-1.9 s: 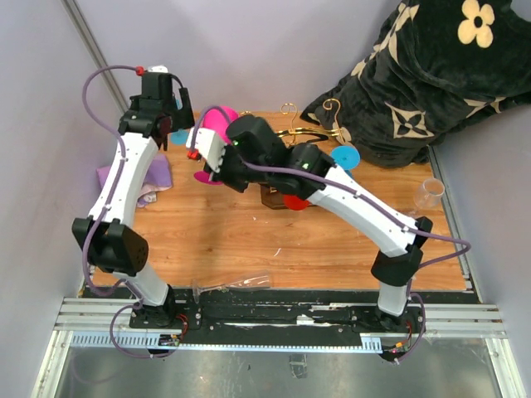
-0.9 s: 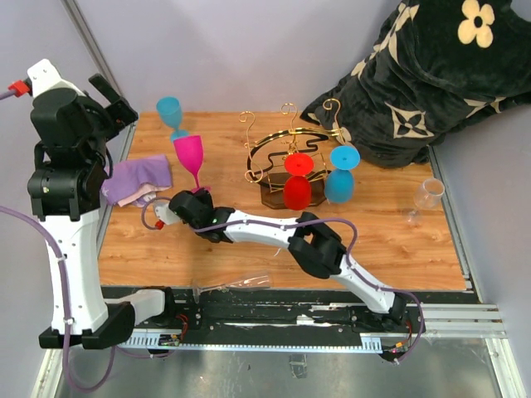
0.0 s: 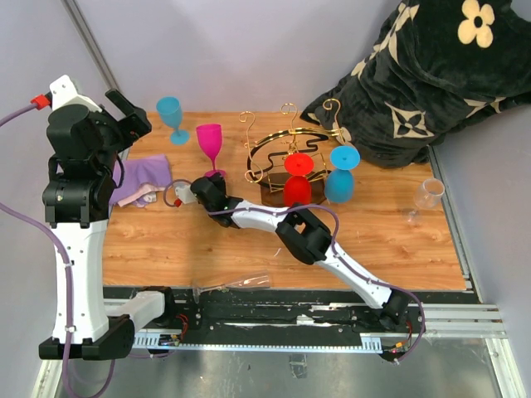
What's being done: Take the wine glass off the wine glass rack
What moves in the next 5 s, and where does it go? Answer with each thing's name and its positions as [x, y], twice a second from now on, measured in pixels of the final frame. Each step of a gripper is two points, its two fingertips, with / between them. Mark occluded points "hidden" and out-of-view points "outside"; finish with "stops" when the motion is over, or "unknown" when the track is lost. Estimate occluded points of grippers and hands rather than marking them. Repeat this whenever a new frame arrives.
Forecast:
pink wine glass: [211, 146] [218, 148] [212, 152] [212, 156] [208, 160] stops
robot's left gripper: [110, 128]/[141, 109] [110, 129]/[142, 109] [112, 132]/[144, 113] [112, 133]/[144, 114] [114, 138]/[145, 119] [113, 143]/[145, 124] [150, 163]/[178, 155] [221, 222]/[245, 236] [233, 217]/[253, 242] [244, 241]/[252, 271] [259, 257]/[261, 287]
robot's right gripper: [219, 174]/[219, 174] [221, 177]/[221, 175] [222, 181]/[222, 176] [220, 186]/[218, 174] [216, 205]/[213, 182] [209, 222]/[212, 197] [286, 208]/[314, 188] [326, 189]/[360, 178] [335, 191]/[369, 181] [338, 190]/[371, 181] [339, 189]/[372, 181]

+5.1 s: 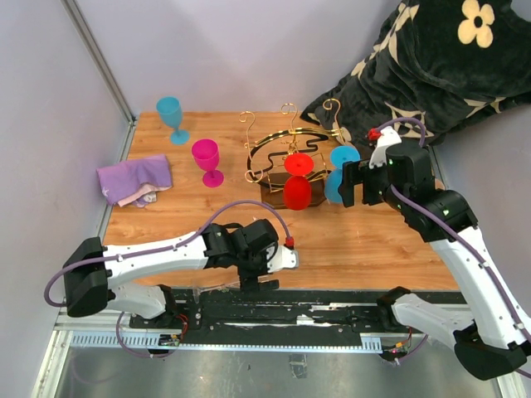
clear champagne flute: [238, 284] [238, 284] [238, 284] [238, 283] [235, 278] [231, 271] hidden hidden hidden hidden hidden
robot's left gripper: [258, 259]/[260, 289] [261, 263]/[262, 293] [265, 267]/[265, 292] [261, 265]/[262, 284] [261, 266]/[262, 285] [250, 220]/[258, 237] [202, 184]/[220, 193] [173, 172]/[192, 173] [165, 170]/[183, 167] [158, 171]/[186, 164] [155, 165]/[186, 157]
robot's right gripper: [340, 188]/[373, 180] [349, 184]/[383, 178] [356, 182]/[390, 178] [358, 181]/[393, 178] [360, 181]/[395, 178] [359, 182]/[394, 178] [353, 183]/[387, 179] [350, 184]/[383, 179] stops

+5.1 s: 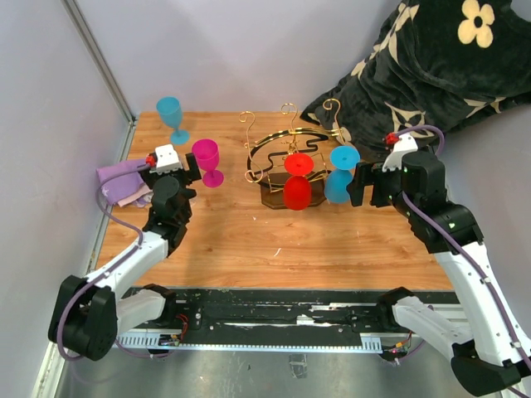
robot's left gripper: [155, 163]/[185, 155] [161, 135]/[192, 130] [193, 123]/[222, 124] [198, 129]/[226, 130] [195, 129]/[223, 130] [193, 133]/[221, 134] [191, 137]/[220, 137] [191, 137]/[219, 137] [191, 139]/[219, 138] stops
robot's right gripper: [350, 186]/[382, 181] [351, 168]/[369, 170] [349, 155]/[355, 157] [353, 145]/[365, 149] [351, 146]/[361, 149] [351, 149]/[356, 150] [345, 155]/[349, 156] [341, 165]/[346, 166] [338, 171]/[338, 172] [347, 165]/[347, 165] [349, 168]/[349, 168]

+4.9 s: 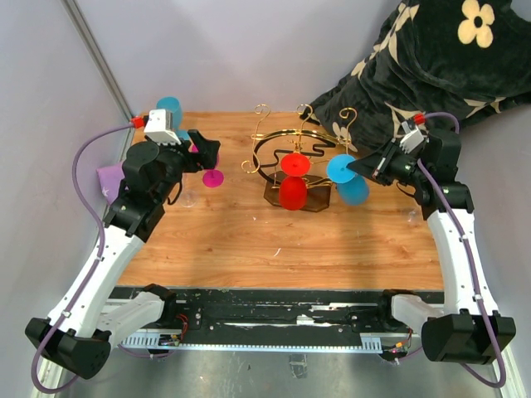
blue wine glass: [348, 181] [344, 176] [340, 172] [338, 169] [337, 207] [394, 214] [374, 210] [352, 215] [341, 218] [331, 222] [322, 224]
robot's left gripper: [190, 142]/[218, 141] [190, 143]/[217, 142] [190, 143]/[217, 142] [189, 143]/[217, 143] [188, 146]/[216, 145] [183, 148]/[211, 148] [172, 149]/[203, 150] [174, 152]/[204, 154] [170, 154]/[201, 156] [170, 157]/[202, 159] [174, 158]/[204, 161]
robot's right gripper: [349, 165]/[349, 165] [356, 171]/[357, 172] [356, 155]/[356, 155] [337, 155]/[337, 155] [332, 198]/[332, 198] [359, 228]/[360, 228] [345, 220]/[345, 219] [330, 232]/[330, 232] [317, 231]/[317, 231] [309, 240]/[309, 240] [301, 239]/[302, 238]

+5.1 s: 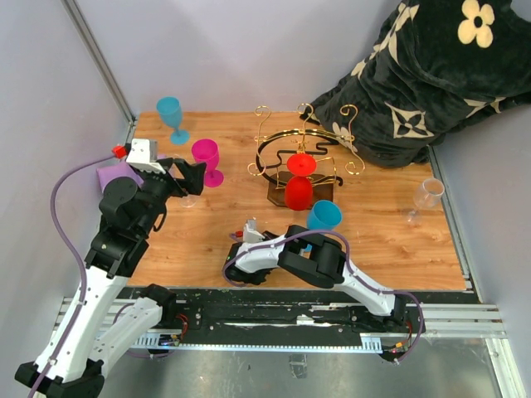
blue wine glass: [320, 224] [314, 227] [310, 227] [305, 231] [299, 235] stops
robot's left gripper: [174, 158]/[205, 161] [175, 159]/[205, 161] [174, 158]/[205, 161] [174, 158]/[205, 161] [174, 158]/[206, 160] [169, 158]/[201, 159] [187, 152]/[209, 151] [252, 145]/[271, 147] [276, 163]/[290, 163] [290, 168]/[297, 167] [294, 164]/[297, 163]
robot's right gripper: [299, 240]/[300, 239] [297, 242]/[300, 239] [293, 247]/[295, 242] [286, 253]/[288, 242] [280, 259]/[282, 243] [238, 282]/[247, 264] [306, 182]/[322, 178] [310, 183]/[323, 184] [328, 177]/[340, 179] [339, 179]/[351, 181] [339, 182]/[351, 184]

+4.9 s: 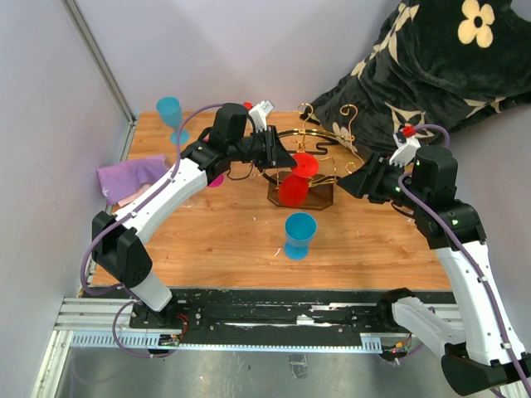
red wine glass: [298, 180] [293, 176] [293, 176] [304, 175] [304, 171] [289, 158] [273, 143] [258, 132] [208, 134] [200, 171] [190, 192]
robot's left gripper: [294, 164]/[297, 164] [295, 159]/[297, 159] [295, 167]/[296, 167] [303, 167]/[303, 167] [301, 156]/[302, 156] [281, 141]/[281, 141] [269, 133]/[269, 133] [256, 125]/[256, 125] [223, 158]/[224, 158] [227, 205]/[228, 206] [213, 223]/[213, 223]
robot's right gripper: [339, 181]/[351, 183] [340, 183]/[352, 185] [340, 185]/[352, 187] [340, 185]/[353, 187] [341, 186]/[354, 188] [342, 186]/[354, 187] [341, 187]/[354, 188] [340, 188]/[352, 189] [338, 187]/[352, 188] stops

